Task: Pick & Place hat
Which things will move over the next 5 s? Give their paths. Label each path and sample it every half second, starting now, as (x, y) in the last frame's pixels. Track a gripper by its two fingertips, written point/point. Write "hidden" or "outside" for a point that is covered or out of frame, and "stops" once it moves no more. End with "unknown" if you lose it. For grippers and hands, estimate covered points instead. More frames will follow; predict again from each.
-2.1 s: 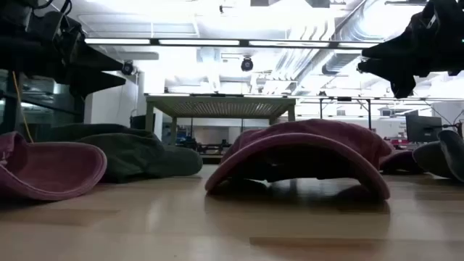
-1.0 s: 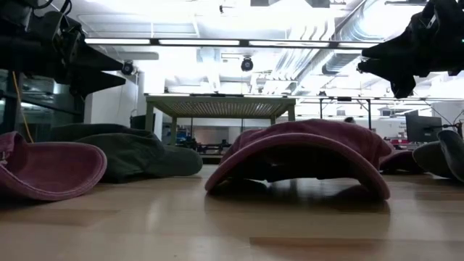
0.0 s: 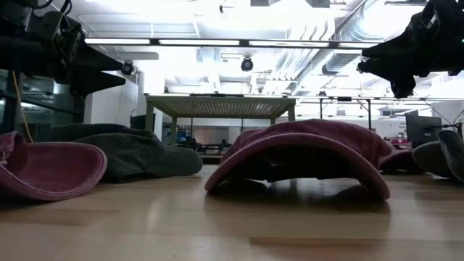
robot's right gripper: (361, 53)/(358, 64) (361, 53)/(358, 64) (360, 55)/(357, 66) (365, 40)/(369, 50) (376, 69)/(387, 73) (368, 102)/(373, 103) (362, 134)/(382, 135) (348, 141)/(368, 142) (350, 155)/(370, 154) (356, 155)/(371, 153) (358, 155)/(367, 154)

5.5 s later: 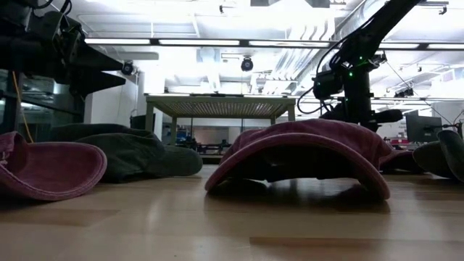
maroon baseball cap: (370, 158) (363, 150) (363, 125) (365, 96) (352, 91) (319, 89) (285, 87) (251, 85) (252, 87) stops
robot's left gripper: (126, 82)/(123, 68) (126, 82)/(123, 68) (126, 82)/(123, 68) (126, 82)/(123, 68) (126, 81)/(123, 68) (126, 82)/(123, 68) (126, 82)/(123, 68) (126, 82)/(123, 68) (125, 81)/(122, 67) (123, 77)/(115, 61) (123, 77)/(115, 61)
robot's right gripper: (360, 155)/(363, 154) (357, 135)/(357, 135) (356, 105)/(357, 105) (357, 80)/(357, 80) (345, 76)/(345, 76) (308, 64)/(308, 64) (265, 60)/(265, 60) (253, 72)/(253, 72) (248, 76)/(248, 76) (249, 77)/(249, 77) (247, 76)/(250, 79)

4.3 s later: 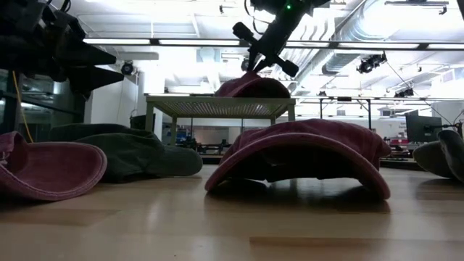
robot's right gripper: (248, 77)/(248, 77) (248, 77)/(249, 78) (245, 72)/(252, 78) (264, 61)/(276, 67) (326, 45)/(338, 49) (368, 66)/(381, 70) (401, 111)/(422, 115) (424, 143)/(450, 142) (427, 158)/(453, 155) (429, 159)/(452, 156) (435, 158)/(448, 157)

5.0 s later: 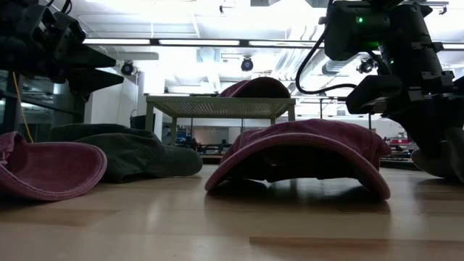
dark green baseball cap: (451, 158) (452, 158) (448, 153) (433, 135) (419, 118) (415, 109) (410, 100) (385, 84) (326, 43) (283, 13) hidden
robot's left gripper: (123, 80)/(115, 64) (123, 80)/(115, 64) (123, 80)/(115, 64) (123, 80)/(115, 64) (123, 80)/(115, 64) (123, 80)/(115, 64) (126, 78)/(124, 63) (128, 59)/(126, 38) (128, 52)/(124, 26) (146, 9)/outside outside
robot's right gripper: (435, 158)/(448, 157) (440, 158)/(450, 156) (448, 149)/(449, 149) (419, 107)/(420, 107) (403, 81)/(404, 81) (404, 64)/(405, 65) (405, 54)/(405, 54) (386, 45)/(387, 45) outside outside outside

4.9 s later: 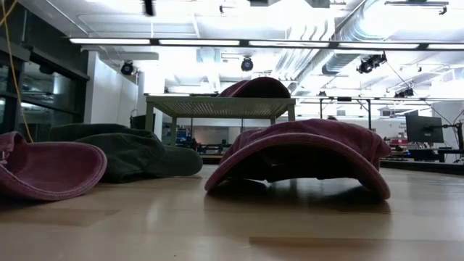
dark green baseball cap: hidden hidden hidden hidden hidden hidden hidden hidden (249, 0) (249, 2) (233, 4)

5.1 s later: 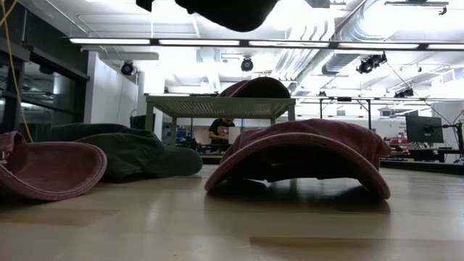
dark green baseball cap: (228, 4) (220, 0) (241, 19) (245, 17) (244, 14) (242, 14) (251, 16) (261, 18) (271, 18) (285, 7) (310, 2)
robot's right gripper: outside outside outside outside outside outside outside outside (265, 1)/(265, 2) outside outside

